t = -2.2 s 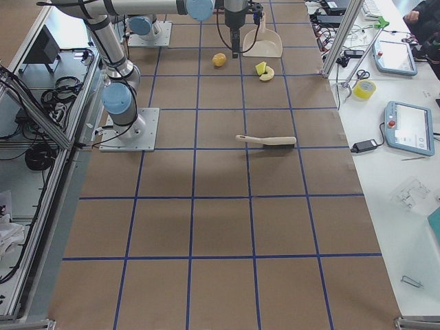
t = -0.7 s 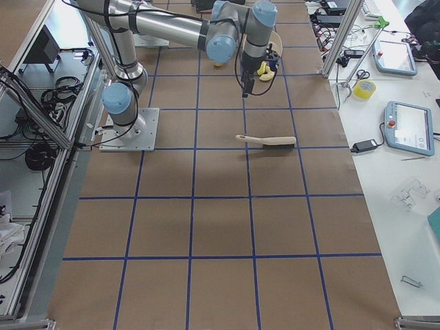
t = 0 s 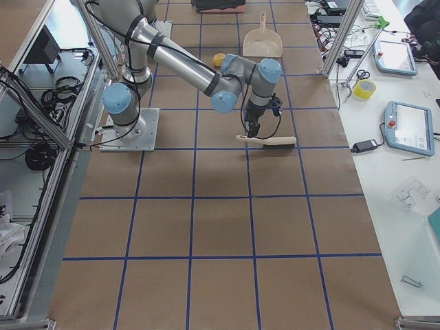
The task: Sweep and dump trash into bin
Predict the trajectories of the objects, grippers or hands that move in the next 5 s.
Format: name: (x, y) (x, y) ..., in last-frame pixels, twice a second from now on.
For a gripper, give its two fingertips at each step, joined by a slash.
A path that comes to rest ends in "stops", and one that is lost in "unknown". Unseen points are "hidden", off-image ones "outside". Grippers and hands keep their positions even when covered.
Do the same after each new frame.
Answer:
beige hand brush with black bristles: (271, 142) (271, 142) (271, 142) (271, 142) (270, 134) (268, 117) (265, 100) (263, 88) (260, 82) (257, 77) (256, 75)
robot's left gripper: outside outside outside (264, 13)/(278, 14) (261, 20)/(275, 22) (261, 17)/(275, 20) (260, 20)/(273, 23) (260, 23)/(271, 25) (263, 25)/(268, 26) stops
robot's right gripper: (247, 122)/(249, 137) (244, 130)/(247, 145) (243, 134)/(245, 147) (244, 137)/(245, 146) (244, 139)/(244, 143) (244, 124)/(245, 129) (242, 96)/(242, 99) (234, 79)/(234, 82) (228, 72)/(228, 75) (231, 70)/(231, 72) (232, 69)/(232, 71)

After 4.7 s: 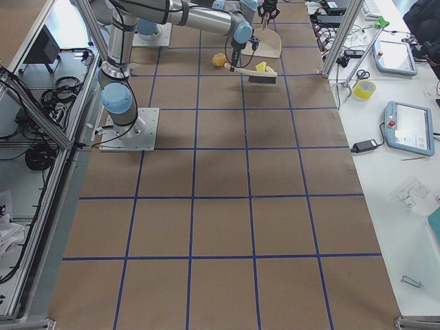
beige hand brush with black bristles: (256, 75) (256, 75) (256, 74) (256, 74) (256, 75) (255, 77) (256, 67) (257, 57) (256, 49) (256, 44) (259, 50)
yellow sponge piece: (261, 68) (261, 68) (261, 68) (261, 68) (261, 68) (261, 68) hidden hidden hidden (257, 49) (257, 49)
pale curved food scrap: (267, 74) (267, 74) (267, 74) (267, 74) (268, 74) (268, 73) (270, 65) (271, 58) stops
robot's right gripper: (232, 69)/(232, 71) (232, 69)/(232, 71) (232, 68)/(232, 71) (232, 68)/(232, 71) (232, 69)/(231, 71) (232, 69)/(231, 71) (232, 65)/(231, 68) (234, 54)/(233, 56) (232, 43)/(231, 46) (231, 38)/(231, 41) (236, 46)/(236, 49)

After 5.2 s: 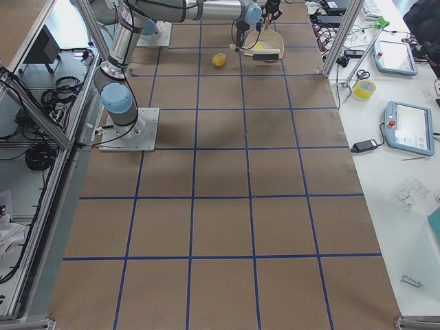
beige hand brush with black bristles: (261, 53) (259, 52) (258, 49) (257, 45) (253, 55) (250, 65) (246, 75) stops
beige dustpan: (264, 42) (264, 42) (264, 42) (264, 42) (262, 41) (260, 39) (258, 38) (251, 38) (243, 38) (237, 38) (232, 38)
yellow sponge piece: (257, 48) (257, 46) (256, 43) (256, 42) (254, 40) (252, 38) (250, 37) hidden hidden hidden hidden
pale curved food scrap: (270, 56) (270, 50) (270, 46) (270, 45) (268, 44) (265, 43) (263, 41) (256, 41) (248, 41) (244, 41) hidden
robot's left gripper: (264, 24)/(269, 25) (264, 24)/(269, 25) (264, 24)/(269, 25) (264, 24)/(269, 25) (264, 24)/(269, 25) (263, 20)/(268, 21) (259, 19)/(264, 21) (251, 18)/(256, 20) (244, 21)/(249, 22) (239, 18)/(244, 20) (234, 19)/(238, 20)
robot's right gripper: (237, 49)/(237, 52) (238, 51)/(237, 54) (234, 43)/(233, 46) (234, 40)/(234, 43) (237, 44)/(237, 47) (226, 59)/(226, 62) (220, 69)/(220, 72) stops

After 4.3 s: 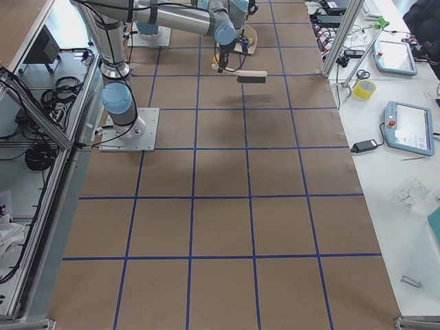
beige hand brush with black bristles: (245, 75) (245, 75) (246, 76) (246, 76) (246, 76) (247, 76) (245, 74) (242, 71) (231, 69) (218, 67) (207, 65)
beige dustpan: (239, 39) (235, 38) (230, 37) stops
pale curved food scrap: (244, 41) hidden hidden hidden hidden hidden hidden (234, 41) stops
robot's left gripper: (242, 19)/(246, 20) (236, 19)/(240, 21) (232, 17)/(236, 19) stops
robot's right gripper: (220, 69)/(220, 72) (220, 70)/(220, 73) (221, 70)/(221, 74) (222, 71)/(222, 74) (222, 71)/(222, 74) (222, 71)/(222, 74) (222, 71)/(223, 74) (218, 66)/(218, 69) (206, 62)/(205, 65) (192, 57)/(190, 59) (184, 54)/(182, 56)

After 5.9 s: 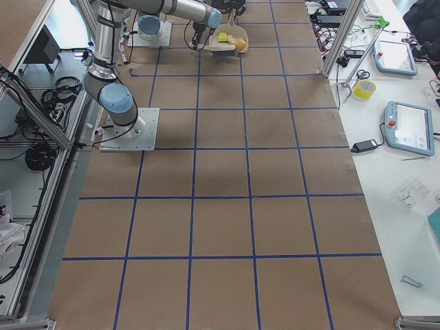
beige hand brush with black bristles: (218, 49) (219, 47) (221, 45) (220, 43) (222, 44) (233, 50) (244, 56) (241, 53) (236, 49) (235, 47) (241, 52)
robot's right gripper: (197, 46)/(196, 49) (200, 44)/(199, 46) (200, 43)/(199, 45) (196, 41)/(195, 43) (197, 46)/(197, 48) (216, 57)/(216, 60) (221, 57)/(221, 59) (215, 53)/(215, 55) (211, 47)/(210, 49) (212, 45)/(211, 48) (217, 48)/(216, 50)

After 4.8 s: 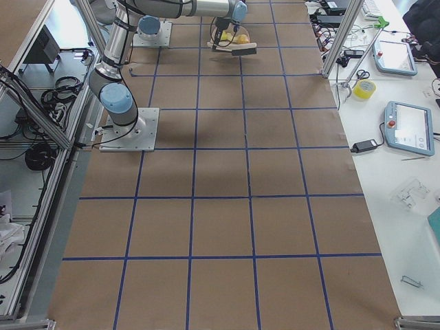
beige hand brush with black bristles: (238, 48) (246, 59) (253, 86) (259, 106) (264, 124) (269, 140) (269, 139) (269, 139) (269, 139) stops
robot's left gripper: (230, 19)/(235, 21) (232, 20)/(237, 21) (235, 19)/(240, 20) (241, 14)/(246, 14) outside outside outside outside outside outside outside
robot's right gripper: (214, 47)/(214, 49) (221, 55)/(221, 57) (225, 82)/(225, 86) (235, 111)/(235, 115) (241, 133)/(242, 138) (240, 140)/(241, 144) (238, 139)/(239, 144) (238, 138)/(240, 145) (246, 130)/(249, 145) (248, 122)/(251, 137) (248, 121)/(250, 136)

